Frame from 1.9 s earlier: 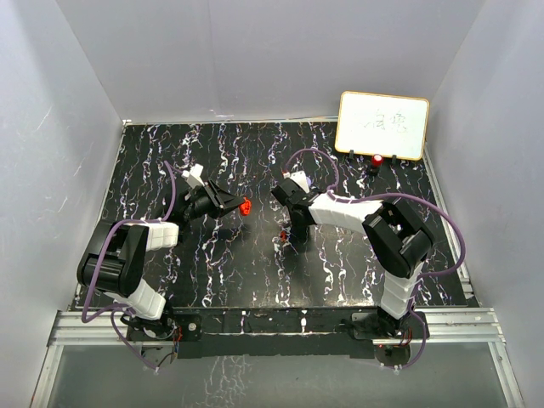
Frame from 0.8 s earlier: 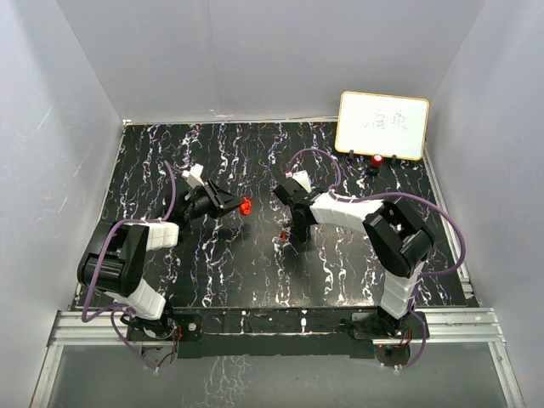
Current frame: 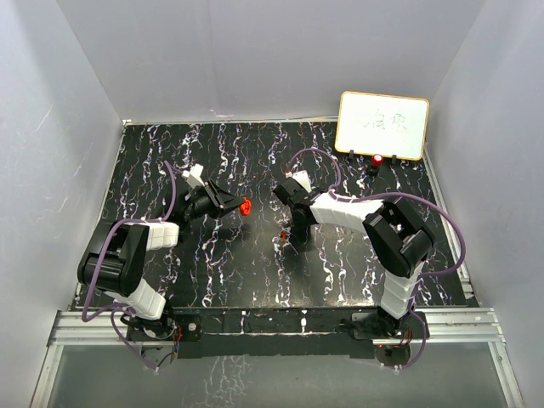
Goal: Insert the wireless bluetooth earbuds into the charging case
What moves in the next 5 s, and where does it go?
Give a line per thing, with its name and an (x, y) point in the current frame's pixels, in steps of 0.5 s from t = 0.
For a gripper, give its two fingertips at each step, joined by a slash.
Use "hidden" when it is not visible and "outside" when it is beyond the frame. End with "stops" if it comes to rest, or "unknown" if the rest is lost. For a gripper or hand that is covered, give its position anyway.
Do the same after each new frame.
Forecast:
red charging case: (245, 207) (245, 207) (245, 207) (245, 207) (245, 207) (245, 207) (245, 205) (251, 198) (258, 196) stops
red earbud: hidden hidden hidden hidden hidden hidden hidden (288, 194) (282, 199) (275, 197) (281, 186)
robot's left gripper: (242, 202)/(244, 200) (242, 202)/(244, 200) (242, 202)/(244, 200) (242, 202)/(244, 200) (242, 202)/(244, 200) (242, 202)/(244, 200) (242, 201)/(244, 198) (252, 192)/(254, 190) (257, 192)/(258, 190) stops
robot's right gripper: (305, 222)/(309, 221) (305, 221)/(308, 220) (304, 219)/(307, 219) (305, 219)/(306, 218) (303, 219)/(308, 218) (304, 219)/(306, 218) (301, 210)/(303, 210) (288, 195)/(289, 195) (284, 194)/(286, 193) (276, 198)/(277, 197) (280, 190)/(281, 189)

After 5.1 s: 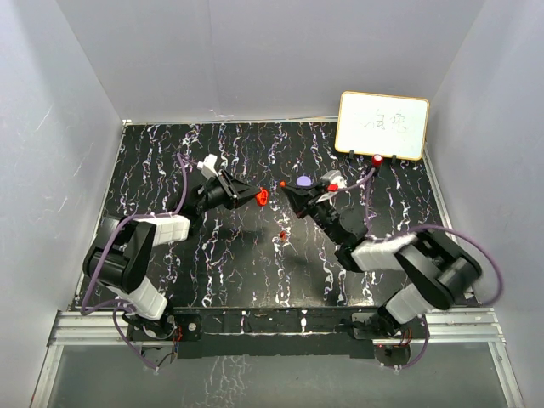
red earbud: (282, 184) (294, 195) hidden hidden hidden (301, 230) stops
robot's right gripper: (283, 186)/(285, 185) (294, 198)/(296, 197) (296, 217)/(298, 217) (299, 225)/(301, 225) (299, 226)/(301, 226) (296, 227)/(305, 225) (287, 205)/(301, 202) (293, 219)/(309, 216) (297, 230)/(308, 227) stops

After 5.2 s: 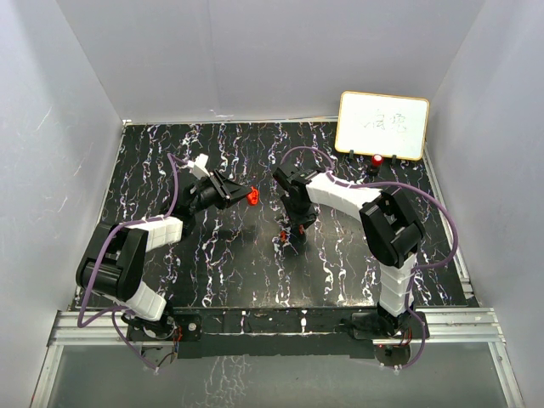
red charging case: (252, 196) (252, 197) (251, 197) (251, 197) (251, 197) (251, 197) (255, 198) (265, 199) (268, 198) stops
red earbud: (300, 229) (300, 229) (300, 229) (300, 229) hidden hidden (286, 189) (284, 186) (280, 188) stops
robot's left gripper: (249, 191)/(251, 189) (249, 192)/(251, 190) (248, 193)/(250, 190) (248, 192)/(249, 190) (248, 192)/(249, 190) (247, 193)/(249, 190) (254, 192)/(255, 190) (262, 194)/(263, 192) (267, 193)/(268, 191) (270, 192)/(270, 190) (272, 193)/(272, 190)
robot's right gripper: (298, 230)/(303, 228) (298, 231)/(303, 229) (298, 230)/(302, 229) (298, 230)/(301, 229) (299, 228)/(301, 228) (291, 198)/(293, 197) (286, 196)/(287, 196) (283, 188)/(285, 187) (279, 192)/(280, 190) stops

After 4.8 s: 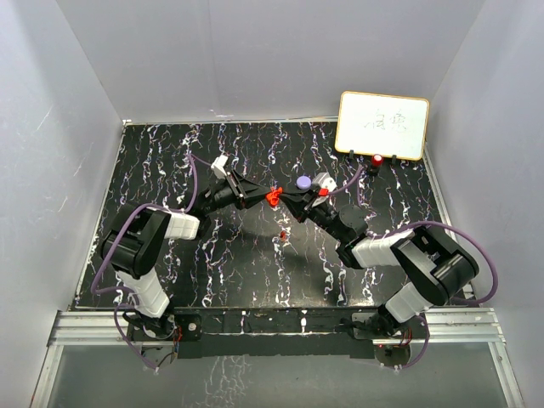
red charging case: (272, 198) (273, 198) (274, 199) (274, 199) (274, 199) (275, 198) (257, 195) (252, 193) (248, 194) (244, 192) (239, 193)
red earbud: (280, 190) (279, 192) (279, 194) (279, 194) (278, 195) (278, 195) (261, 191) (255, 190) (252, 190) (247, 189) (243, 189)
robot's left gripper: (271, 193)/(272, 190) (272, 194)/(272, 191) (273, 194)/(273, 192) (273, 195)/(273, 192) (274, 194)/(274, 192) (273, 193)/(273, 190) (255, 191)/(255, 188) (250, 189)/(250, 186) (246, 190)/(246, 187) (241, 188)/(241, 185) (237, 189)/(237, 186)
robot's right gripper: (279, 193)/(280, 192) (279, 194)/(281, 193) (279, 196)/(280, 195) (278, 197)/(279, 196) (278, 198)/(280, 196) (281, 194)/(287, 187) (288, 189)/(297, 184) (288, 229)/(296, 226) (286, 240)/(294, 237) (276, 238)/(284, 234) (275, 235)/(283, 232)

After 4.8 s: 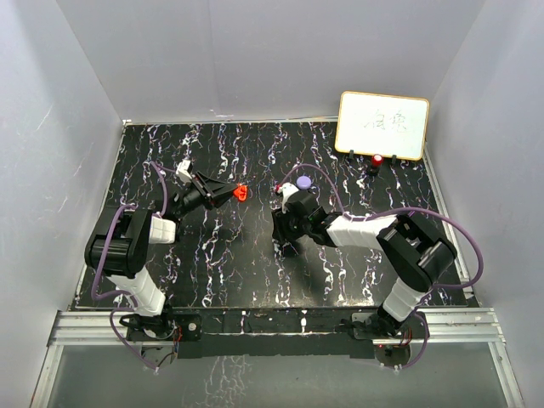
red charging case: (240, 193) (239, 194) (237, 193) (230, 190) (223, 189) stops
red earbud: (243, 189) (242, 190) (240, 190) (233, 187) (226, 185) stops
robot's left gripper: (237, 189)/(237, 186) (236, 190)/(236, 187) (235, 190)/(235, 187) (227, 187)/(227, 184) (219, 185)/(219, 182) stops
robot's right gripper: (274, 236)/(282, 232) (280, 233)/(284, 231) (286, 232)/(289, 231) (301, 220)/(304, 219) (304, 222)/(308, 220) (301, 222)/(309, 217) (300, 222)/(307, 219) (303, 222)/(310, 220) (308, 222)/(314, 220) stops

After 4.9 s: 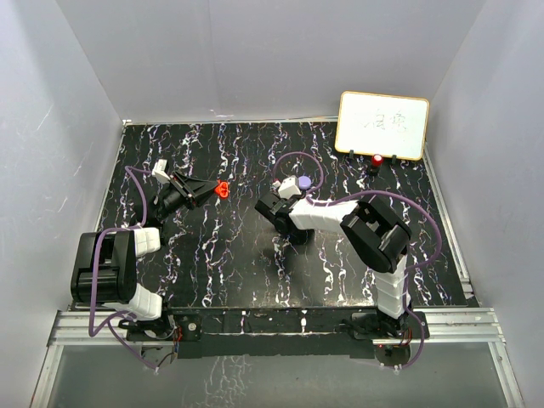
robot's left gripper: (218, 186)/(218, 183) (218, 186)/(218, 183) (218, 186)/(218, 183) (217, 186)/(217, 183) (211, 186)/(211, 183) (207, 186)/(207, 183) (207, 187)/(208, 184) (214, 185)/(214, 182) (221, 185)/(221, 182) stops
robot's right gripper: (311, 221)/(316, 219) (312, 221)/(315, 220) (315, 221)/(317, 220) (314, 222)/(316, 221) (313, 224)/(315, 222) (299, 216)/(307, 212) (319, 218)/(337, 214) (327, 221)/(345, 218) (324, 221)/(341, 217) (317, 223)/(334, 219) (307, 223)/(324, 219)

